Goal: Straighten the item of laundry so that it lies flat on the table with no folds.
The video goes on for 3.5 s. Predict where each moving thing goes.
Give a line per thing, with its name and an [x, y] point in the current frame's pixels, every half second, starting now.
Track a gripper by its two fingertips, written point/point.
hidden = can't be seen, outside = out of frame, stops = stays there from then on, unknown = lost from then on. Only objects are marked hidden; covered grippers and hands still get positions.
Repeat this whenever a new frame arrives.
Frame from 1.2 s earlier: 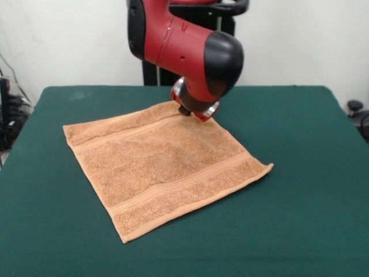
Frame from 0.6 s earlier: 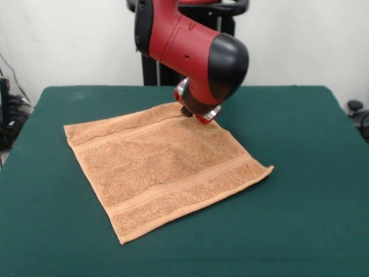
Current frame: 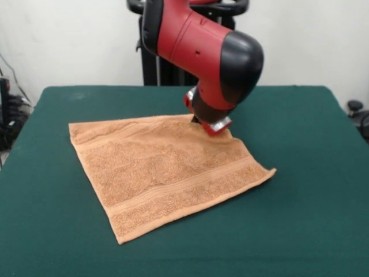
orange towel: [163, 167] [171, 182] [177, 193] stops
gripper: [193, 125]/[193, 125] [215, 160]/[215, 160] [234, 183]/[234, 183] [208, 168]/[208, 168] [130, 127]/[130, 127] [122, 121]/[122, 121] [143, 131]/[143, 131] [161, 131]/[161, 131]

